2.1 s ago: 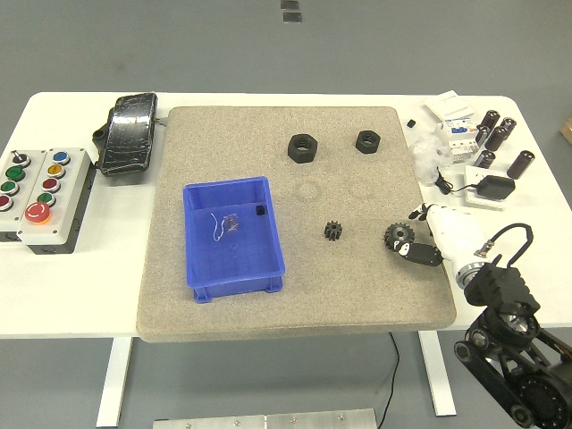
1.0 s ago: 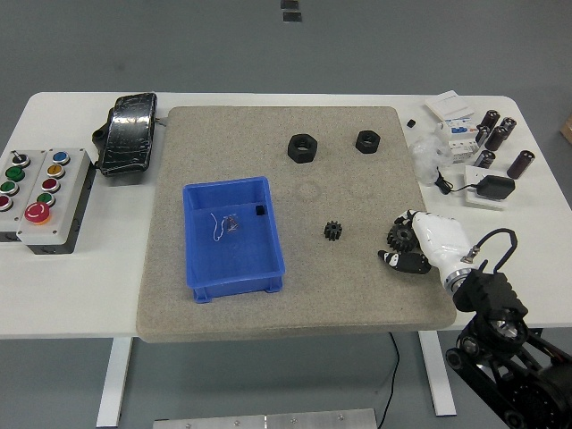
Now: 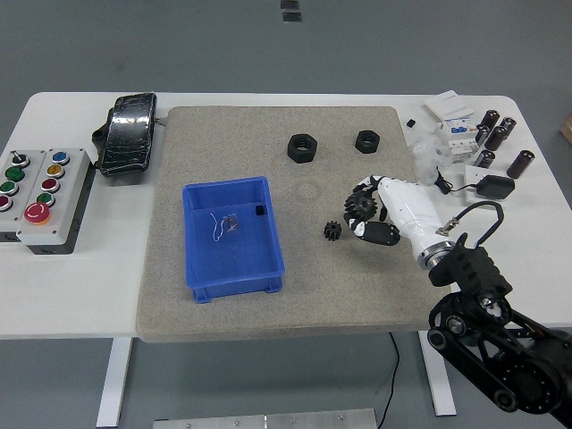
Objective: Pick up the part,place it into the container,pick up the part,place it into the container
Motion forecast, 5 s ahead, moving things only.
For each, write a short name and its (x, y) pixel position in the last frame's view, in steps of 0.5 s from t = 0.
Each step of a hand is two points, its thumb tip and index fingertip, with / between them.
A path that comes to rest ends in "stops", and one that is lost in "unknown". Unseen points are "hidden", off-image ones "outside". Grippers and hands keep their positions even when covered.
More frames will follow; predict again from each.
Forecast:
large black gear: (360, 206) (229, 223) (207, 247) (196, 264) stops
small black gear: (333, 231) hidden (333, 231) hidden (333, 231) (332, 231) (330, 232) (329, 233) (329, 235) (309, 226) (234, 217)
blue plastic bin: (232, 239) (232, 239) (232, 239) (214, 241) stops
white and black robot hand: (346, 215)/(354, 191) (221, 238)/(216, 206) (216, 257)/(210, 230) (235, 229)/(232, 202) (302, 222)/(300, 194) (328, 246)/(327, 220) (325, 241)/(324, 221) (324, 240)/(323, 223) (325, 242)/(324, 225) (305, 234)/(304, 216) (235, 226)/(230, 206)

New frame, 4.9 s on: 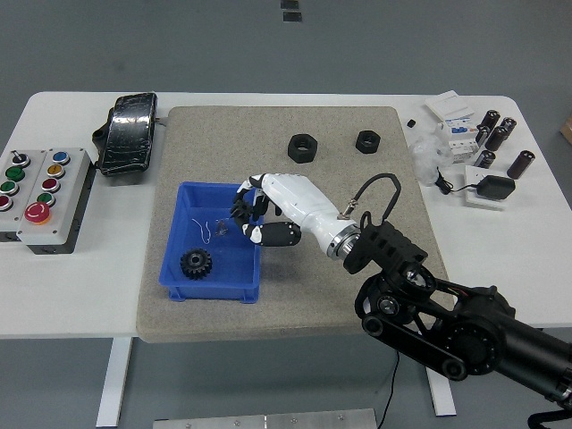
small black gear: (240, 212) (206, 240) (202, 224) (203, 219) stops
white and black robot hand: (240, 221)/(235, 201) (218, 248)/(207, 224) (218, 228)/(213, 199) (306, 186)/(308, 163) (340, 203)/(344, 179) (352, 223)/(359, 198) (359, 235)/(368, 211) (356, 235)/(364, 210) (353, 203)/(361, 177) (359, 162)/(370, 135) (363, 163)/(379, 140)

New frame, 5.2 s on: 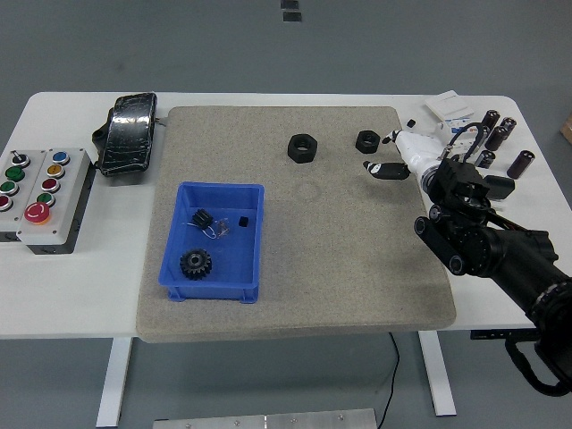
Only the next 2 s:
white and black robot hand: (365, 164)/(382, 142) (338, 166)/(364, 144) (334, 163)/(363, 139) (341, 155)/(371, 131) (349, 151)/(382, 127)

